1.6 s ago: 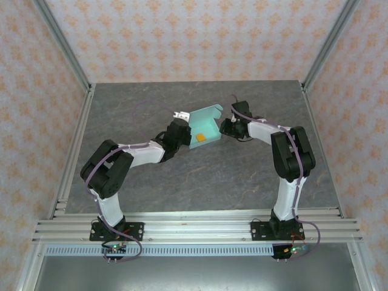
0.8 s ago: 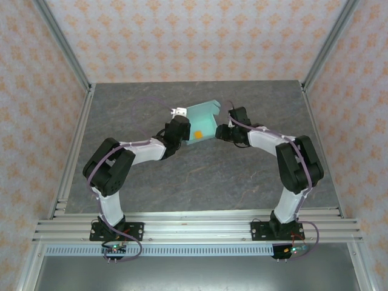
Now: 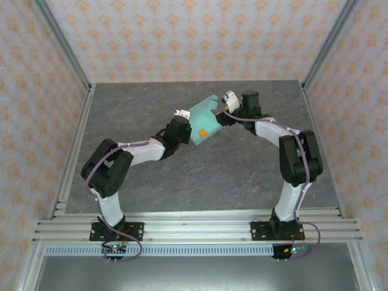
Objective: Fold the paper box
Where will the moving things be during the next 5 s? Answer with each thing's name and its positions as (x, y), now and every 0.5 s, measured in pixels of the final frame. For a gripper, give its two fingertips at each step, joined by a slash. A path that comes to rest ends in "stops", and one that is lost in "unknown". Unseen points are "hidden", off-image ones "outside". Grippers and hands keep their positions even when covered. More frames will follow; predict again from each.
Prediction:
mint green paper box: (204, 121) (204, 122) (202, 123) (198, 126) (194, 131) (193, 138) stops
robot's left gripper: (182, 126)/(182, 126) (182, 126)/(182, 126) (182, 127)/(182, 127) (175, 126)/(175, 126) (174, 132)/(174, 132) (176, 138)/(176, 138) (175, 141)/(175, 141) stops
robot's right gripper: (217, 115)/(225, 109) (211, 112)/(217, 105) (212, 110)/(213, 110) (209, 118)/(209, 118) (207, 124)/(207, 124) (208, 130)/(208, 130) (209, 134)/(209, 134) (209, 136)/(209, 136) (211, 139)/(212, 138) (214, 142)/(220, 141) (213, 120)/(225, 119)

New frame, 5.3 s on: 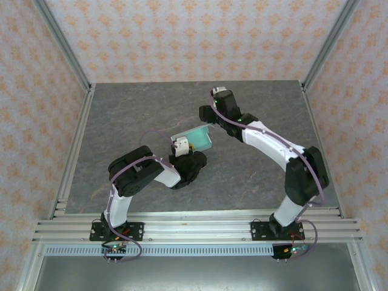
robot's left gripper: (175, 143)/(175, 143) (175, 143)/(175, 143) (173, 144)/(175, 143) (169, 146)/(177, 145) (168, 150)/(179, 150) (169, 154)/(185, 154) (171, 152)/(190, 153) (170, 156)/(188, 160) (157, 137)/(175, 135) (168, 141)/(184, 142) (170, 143)/(186, 144)
robot's right gripper: (203, 110)/(216, 109) (199, 123)/(213, 120) (200, 124)/(213, 121) (201, 127)/(214, 124) (202, 129)/(214, 126) (202, 129)/(214, 126) (202, 129)/(214, 126) (202, 129)/(214, 126) (203, 134)/(215, 131) stops

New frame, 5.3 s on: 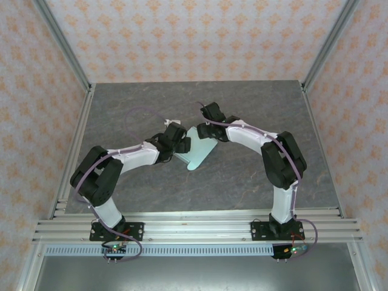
mint green paper box: (195, 147) (193, 147) (193, 147) (192, 146) (192, 145) (195, 144) (199, 145) (206, 146) stops
robot's left gripper: (169, 140)/(186, 141) (169, 133)/(186, 134) (171, 136)/(186, 137) (172, 140)/(185, 140) (174, 141)/(185, 140) (179, 142)/(188, 140) (184, 144)/(193, 143) (190, 149)/(198, 148) (177, 145)/(190, 148) (191, 150)/(205, 160) (196, 148)/(207, 156)
robot's right gripper: (202, 131)/(214, 128) (210, 150)/(223, 149) (201, 154)/(209, 156) (205, 150)/(208, 152) (205, 146)/(205, 146) (207, 142)/(207, 142) (208, 139)/(208, 139) stops

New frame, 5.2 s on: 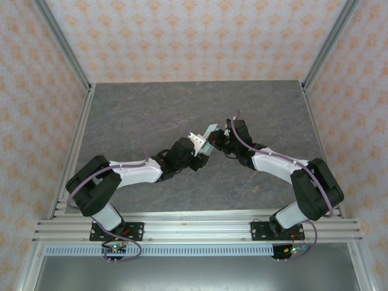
mint green paper box: (207, 144) (201, 138) (197, 137) (197, 143) (199, 143) (200, 144) (200, 145) (199, 147) (201, 147) (203, 147) (204, 147)
robot's left gripper: (198, 149)/(206, 155) (186, 143)/(193, 148) (182, 135)/(187, 141) (186, 144)/(188, 152) (187, 146)/(189, 154) (187, 144)/(189, 152) (188, 142)/(191, 150) (189, 144)/(191, 152) stops
robot's right gripper: (209, 137)/(209, 137) (212, 124)/(220, 125) (217, 121)/(224, 115) (216, 134)/(220, 129) (218, 135)/(220, 132) (218, 132)/(218, 132) (219, 130)/(219, 130) (220, 134)/(220, 134) (222, 136)/(222, 136) stops

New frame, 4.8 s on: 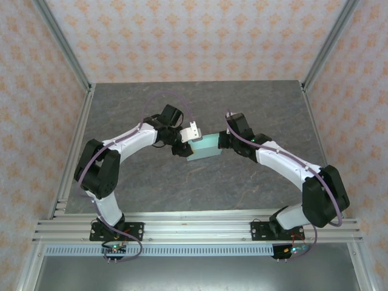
robot's left gripper: (190, 144)/(192, 152) (192, 144)/(193, 151) (192, 144)/(193, 151) (192, 144)/(193, 151) (187, 141)/(191, 150) (181, 137)/(188, 148) (187, 137)/(191, 142) (191, 138)/(191, 138) stops

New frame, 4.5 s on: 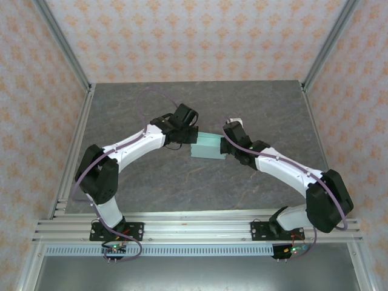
robot's left gripper: (192, 136)/(192, 136) (193, 136)/(193, 136) (191, 142)/(191, 142) (190, 143)/(190, 143) (189, 143)/(189, 143) (189, 143)/(189, 143) (188, 143)/(188, 143) (188, 144)/(188, 144) (184, 145)/(189, 145) (182, 145)/(192, 146) (179, 142)/(192, 143)
robot's right gripper: (228, 140)/(228, 140) (228, 140)/(228, 140) (228, 143)/(228, 143) (227, 142)/(227, 142) (225, 145)/(229, 145) (219, 147)/(229, 145) (222, 132)/(233, 132) (219, 138)/(228, 140) (219, 138)/(226, 140) stops

